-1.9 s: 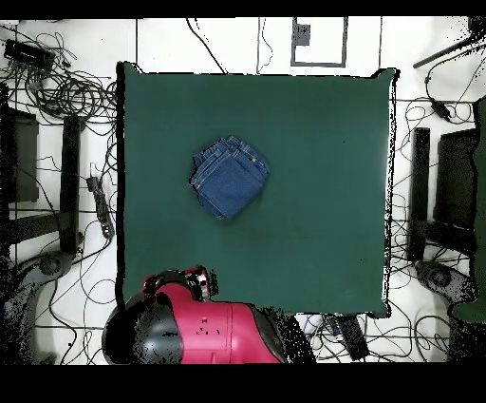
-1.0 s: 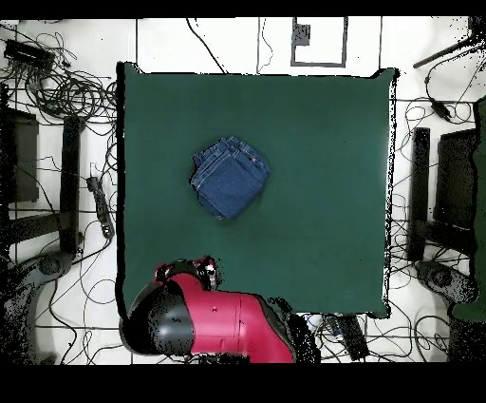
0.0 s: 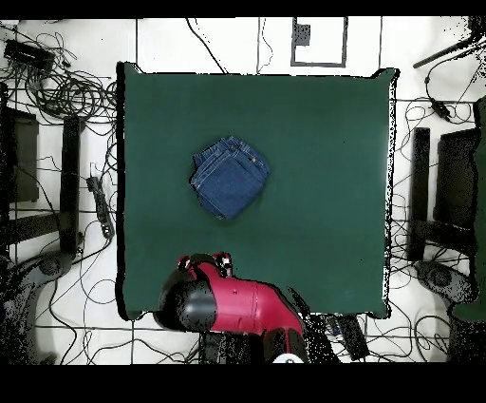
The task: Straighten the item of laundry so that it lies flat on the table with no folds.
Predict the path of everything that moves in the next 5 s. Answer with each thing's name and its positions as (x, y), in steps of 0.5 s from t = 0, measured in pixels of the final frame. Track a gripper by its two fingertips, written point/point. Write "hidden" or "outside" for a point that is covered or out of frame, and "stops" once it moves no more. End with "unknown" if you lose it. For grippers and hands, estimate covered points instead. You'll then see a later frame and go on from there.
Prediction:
gripper: (205, 254)/(221, 253) (208, 257)/(224, 256) (213, 246)/(229, 246) (217, 231)/(233, 230) (220, 217)/(235, 217) (221, 209)/(236, 208) (222, 207)/(237, 206) (224, 210)/(239, 208) (223, 210)/(238, 208) (211, 208)/(227, 206) (206, 208)/(221, 206)

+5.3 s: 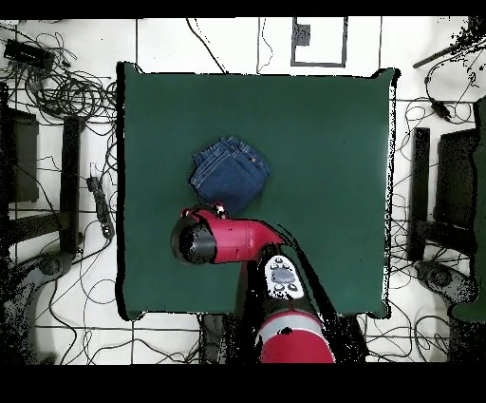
gripper: (201, 206)/(215, 203) (197, 204)/(211, 202) (197, 203)/(211, 200) (208, 192)/(223, 190) (218, 182)/(233, 180) (223, 184)/(238, 182) (224, 182)/(238, 181) (227, 180)/(236, 180) (231, 180)/(231, 180) (232, 180)/(232, 180) (240, 182)/(240, 182)

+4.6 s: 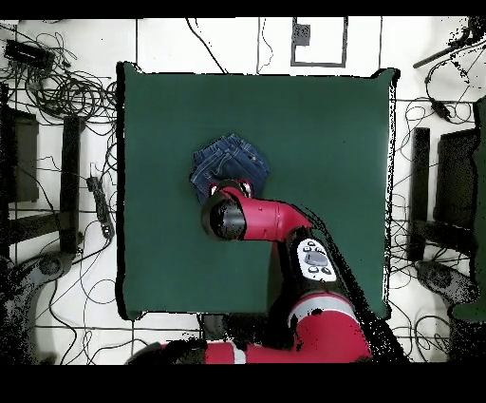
blue denim jeans: (229, 176) (230, 176) (231, 176) (234, 177) (241, 180) (249, 184) (251, 187) (250, 186) (248, 185) (252, 187) (252, 188)
gripper: (232, 180)/(232, 180) (242, 182)/(242, 182) (252, 187)/(252, 187) (261, 189)/(261, 189) (283, 203)/(283, 203) (294, 213)/(294, 213) (295, 213)/(295, 213) (286, 206)/(286, 206) (279, 201)/(279, 201) (286, 204)/(286, 204) (286, 211)/(286, 211)

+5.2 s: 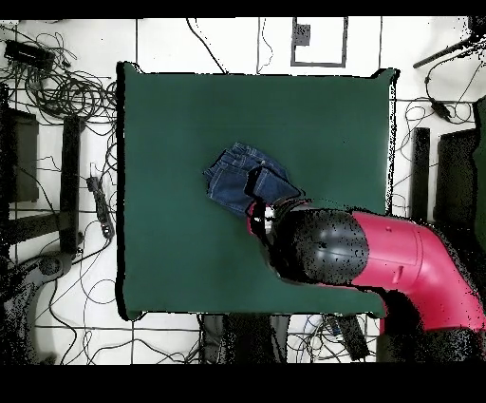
blue denim jeans: (252, 188) (254, 189) (264, 194) (267, 196) (267, 199) (269, 202) (273, 206) (277, 208) (280, 210) stops
gripper: (283, 210)/(283, 210) (285, 213)/(285, 213) (306, 208)/(306, 208) (315, 197)/(315, 197) (299, 199)/(299, 199) (294, 210)/(294, 210) (305, 220)/(305, 220) (325, 237)/(325, 237) (334, 244)/(334, 244) (332, 245)/(332, 245) (336, 251)/(336, 251)

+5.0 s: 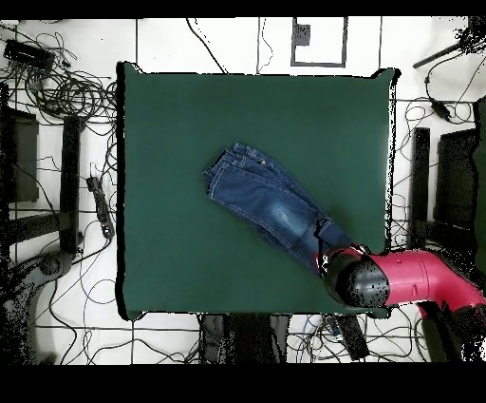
gripper: (336, 251)/(336, 251) (348, 257)/(348, 257) (345, 258)/(345, 258) (335, 257)/(345, 254) (328, 256)/(344, 250) (325, 255)/(340, 249) (320, 252)/(335, 247) (317, 243)/(332, 237) (302, 239)/(316, 233) (283, 240)/(296, 232) (281, 238)/(294, 231)

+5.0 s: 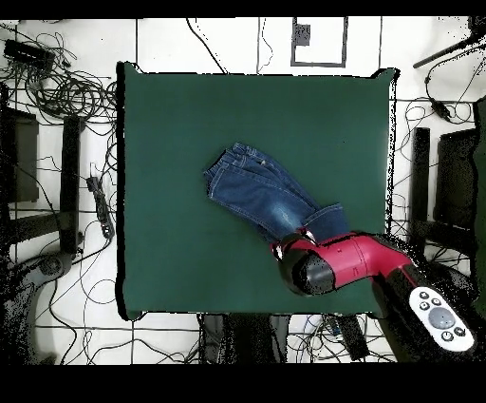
gripper: (281, 238)/(294, 231) (286, 230)/(300, 224) (291, 220)/(306, 214) (295, 210)/(310, 204) (297, 210)/(312, 204) (297, 217)/(310, 211) (293, 222)/(307, 215) (294, 223)/(306, 217) (298, 224)/(311, 218) (311, 228)/(325, 223) (321, 228)/(321, 228)

